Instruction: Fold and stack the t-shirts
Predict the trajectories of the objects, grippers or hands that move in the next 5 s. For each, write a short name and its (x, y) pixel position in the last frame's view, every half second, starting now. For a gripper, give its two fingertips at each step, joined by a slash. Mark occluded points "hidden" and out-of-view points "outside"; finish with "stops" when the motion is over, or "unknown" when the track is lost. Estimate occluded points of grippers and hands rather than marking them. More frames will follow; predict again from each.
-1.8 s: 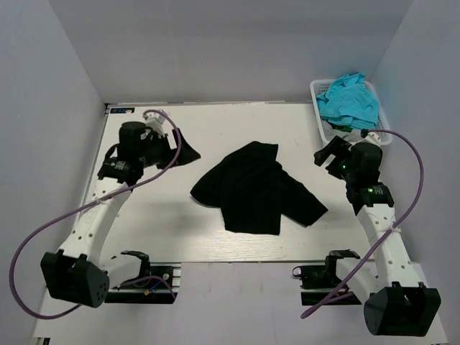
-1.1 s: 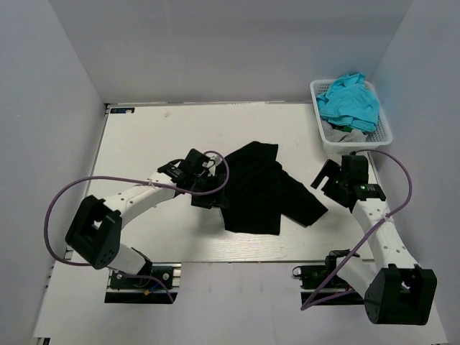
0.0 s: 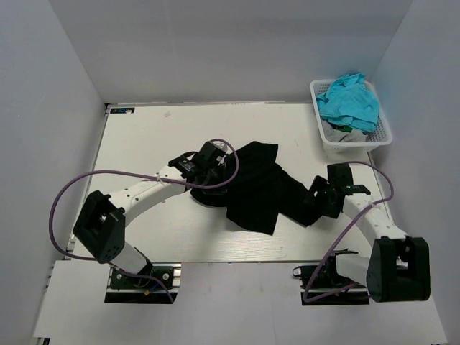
black t-shirt: (254, 188) (253, 185) (259, 157) (253, 146) (247, 150) (257, 144) (268, 140) (262, 158) (246, 164) (235, 164) (234, 164)
robot's left gripper: (226, 193)/(226, 193) (224, 176)/(224, 176) (186, 102)/(186, 102) (94, 110)/(94, 110) (87, 110)/(87, 110) (73, 102)/(73, 102) (54, 93)/(54, 93) (84, 80)/(84, 80) (150, 108)/(150, 108) (154, 106)/(157, 105) (146, 117)/(165, 106)
robot's right gripper: (305, 203)/(322, 212) (317, 206)/(317, 206) (359, 120)/(359, 120) (417, 111)/(417, 111) (435, 105)/(435, 105) outside outside (449, 72)/(449, 72) (335, 104)/(335, 104) (312, 83)/(313, 84) (287, 100)/(308, 101)

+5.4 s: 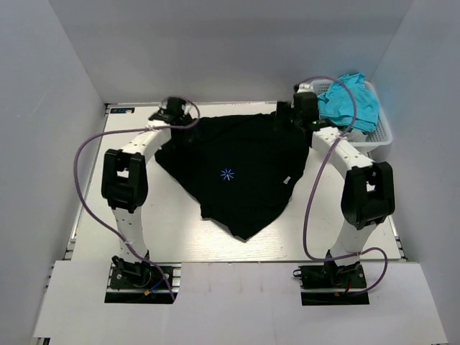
black t-shirt: (234, 164) (234, 162) (227, 167) (225, 165) (224, 163) (224, 163) (223, 162) (222, 160) (229, 155) (249, 150) (263, 167)
robot's left gripper: (176, 149)/(196, 140) (187, 161)/(206, 153) (184, 143)/(202, 135) (188, 138)/(207, 133) (176, 185)/(199, 179) (186, 210)/(209, 210) (193, 214)/(214, 224) (208, 209)/(210, 210) (205, 186)/(205, 186) (198, 127)/(198, 127) (171, 137)/(171, 137)
robot's right gripper: (277, 124)/(298, 125) (268, 176)/(288, 176) (241, 207)/(260, 203) (228, 203)/(246, 193) (268, 179)/(290, 179) (284, 178)/(306, 183) (284, 180)/(305, 186) (279, 178)/(296, 184) (286, 168)/(286, 168) (315, 97)/(315, 97) (378, 76)/(378, 76)

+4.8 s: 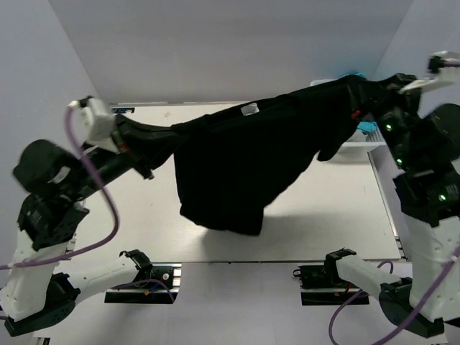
black t-shirt: (257, 155) (272, 181) (280, 184) (262, 176) (258, 173) (250, 156) (249, 159) (249, 160) (247, 162) (233, 176) (230, 177)
robot's left gripper: (187, 128)/(187, 128) (144, 144)/(144, 144) (115, 156)/(115, 156) (144, 97)/(144, 97) (205, 92)/(205, 92) (191, 94)/(191, 94) (168, 96)/(187, 90) (202, 116)/(221, 113) (194, 148)/(212, 143) (176, 209)/(196, 199) (186, 182)/(208, 173)
robot's right gripper: (351, 77)/(351, 77) (457, 80)/(457, 80) outside (415, 64)/(415, 64) (322, 73)/(322, 73) (288, 77)/(288, 77) (265, 105)/(283, 105) (262, 123)/(281, 125) (268, 178)/(287, 181) (268, 172)/(288, 174) (268, 143)/(287, 144)

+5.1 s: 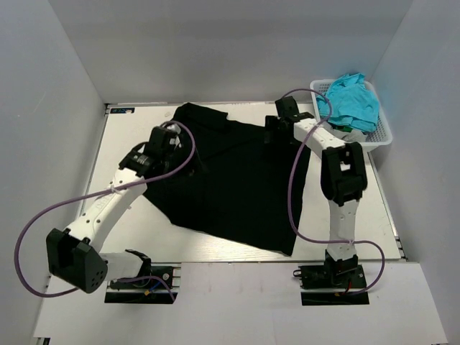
black t-shirt: (230, 177) (230, 177) (227, 171) (236, 168) stops
robot's left gripper: (186, 178)/(207, 169) (174, 155)/(194, 148) (171, 169)/(190, 161) (175, 171)/(194, 160) (167, 162)/(186, 152) (166, 172)/(184, 162) stops
robot's right gripper: (268, 143)/(288, 144) (267, 189)/(288, 189) (273, 168)/(293, 172) (274, 150)/(292, 151) (220, 171)/(234, 164) (211, 176)/(226, 169) (210, 180)/(211, 179) (212, 177)/(222, 172) (214, 176)/(225, 170) (213, 181)/(219, 177) (216, 180)/(216, 180)

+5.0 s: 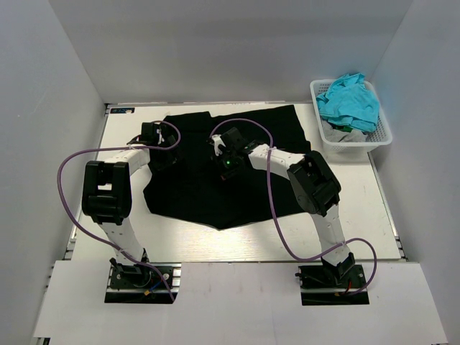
black t-shirt: (236, 168) (236, 168) (236, 168) (236, 168) (236, 168) (236, 168) (236, 168) (236, 168) (235, 170) (230, 177) (229, 179)
robot's right gripper: (216, 180)/(216, 180) (219, 181)/(219, 181) (206, 205)/(206, 205) (211, 180)/(227, 168) (214, 184)/(226, 173) (212, 183)/(221, 175) (220, 177)/(220, 177) (215, 174)/(215, 174) (197, 225)/(197, 225) (185, 258)/(185, 253) (188, 242)/(195, 226)

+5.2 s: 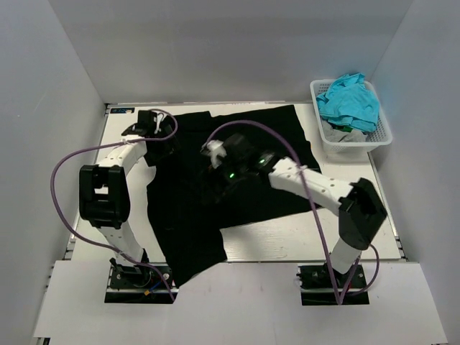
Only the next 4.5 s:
robot's left gripper: (162, 162)/(181, 152) (171, 129)/(190, 124) (188, 136)/(207, 134) (172, 125)/(186, 113) (157, 112)/(164, 94) (142, 118)/(155, 104) (173, 149)/(191, 141) (148, 157)/(167, 149) (139, 150)/(157, 141) (160, 147)/(179, 139)
robot's right gripper: (202, 201)/(216, 190) (247, 167)/(267, 164) (260, 181)/(280, 180) (262, 180)/(281, 181) (263, 180)/(282, 181) (265, 181)/(283, 182) (267, 183)/(287, 184) (272, 183)/(292, 186) (272, 186)/(292, 187) (274, 153)/(294, 155)

